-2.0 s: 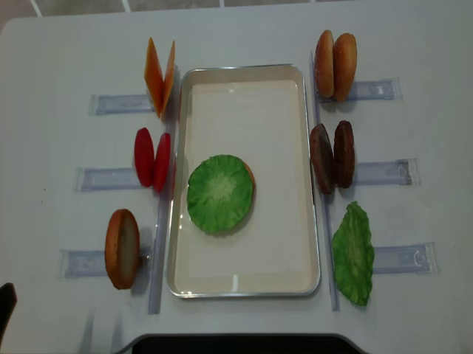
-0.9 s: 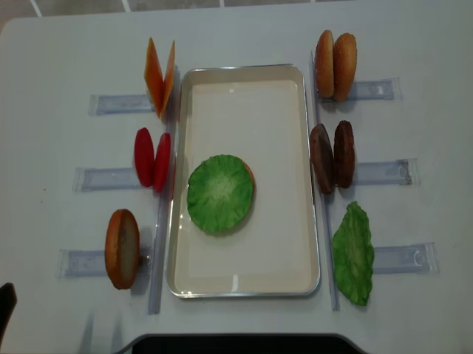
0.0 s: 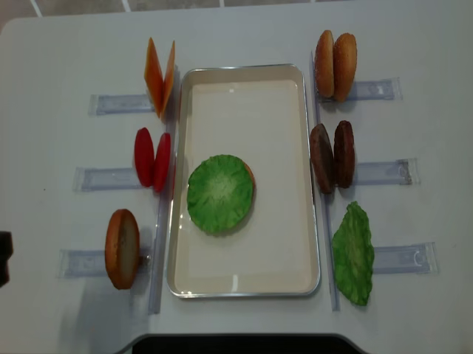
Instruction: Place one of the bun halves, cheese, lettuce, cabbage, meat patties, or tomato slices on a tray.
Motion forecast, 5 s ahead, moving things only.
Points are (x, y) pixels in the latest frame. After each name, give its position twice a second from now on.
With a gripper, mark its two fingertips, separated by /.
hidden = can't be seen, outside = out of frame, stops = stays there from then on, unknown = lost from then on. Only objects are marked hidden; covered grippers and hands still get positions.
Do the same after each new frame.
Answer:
red tomato slice: (162, 162) (162, 162) (162, 162) (162, 162) (162, 162) (162, 162) (161, 163) (160, 163) (200, 155) (220, 157) (226, 167)
robot's left gripper: outside/(5, 217) (24, 154)/(58, 154) (61, 103)/(91, 102) (112, 107)/(143, 104) (144, 123)/(175, 119) (154, 138)/(184, 135) (160, 148)/(183, 146) (166, 148)/(170, 148) (185, 135)/(190, 134) (240, 145)/(244, 144) (242, 159)/(246, 158)

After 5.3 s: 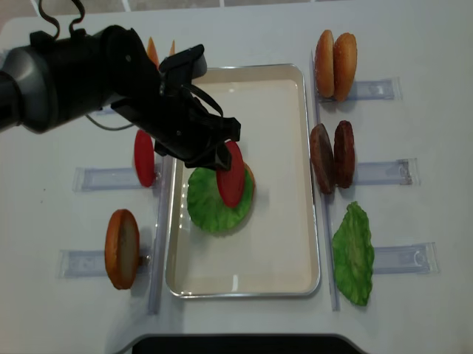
red tomato slice: (230, 173) (233, 171) (234, 174) (233, 180) (231, 184) (226, 190) (219, 195) (215, 197) stops
robot's left gripper: (243, 155)/(246, 155) (244, 153)/(248, 152) (246, 156)/(250, 156) (245, 163)/(249, 162) (241, 169)/(245, 168) (233, 176)/(243, 175) (210, 181)/(228, 181) (205, 134)/(234, 134) (153, 107)/(183, 108) (19, 104)/(52, 105) (14, 262)/(47, 261)

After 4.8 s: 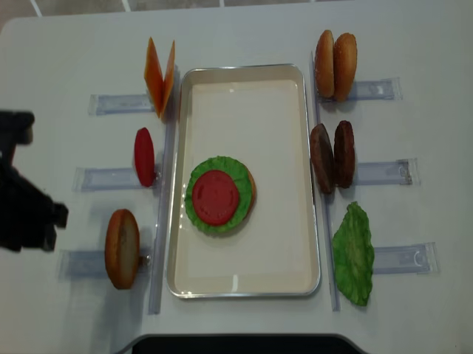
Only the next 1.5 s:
robot's left gripper: (10, 220)/(44, 220) (15, 263)/(48, 260) outside/(10, 242) outside/(17, 246)

